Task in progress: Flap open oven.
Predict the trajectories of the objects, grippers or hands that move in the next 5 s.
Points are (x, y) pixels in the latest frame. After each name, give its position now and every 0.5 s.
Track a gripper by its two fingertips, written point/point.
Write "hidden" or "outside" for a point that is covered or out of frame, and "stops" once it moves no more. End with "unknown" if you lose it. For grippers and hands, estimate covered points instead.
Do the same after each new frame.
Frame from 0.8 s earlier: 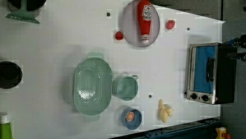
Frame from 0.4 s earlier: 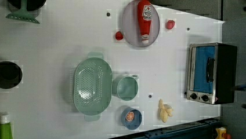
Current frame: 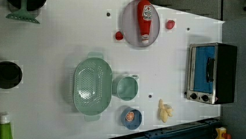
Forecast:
blue oven door with black handle: (204, 69) (204, 69) (204, 69) (204, 69) (204, 69) (204, 69) (204, 69) (204, 69) (202, 69) (193, 69) (186, 68)
robot gripper: outside outside (238, 93)/(236, 91) outside (230, 75)/(229, 73) (217, 72)/(216, 71) (214, 71)/(212, 70) (211, 72)/(210, 71) (205, 72)/(203, 71) (188, 72)/(186, 71) (185, 70)/(183, 68)

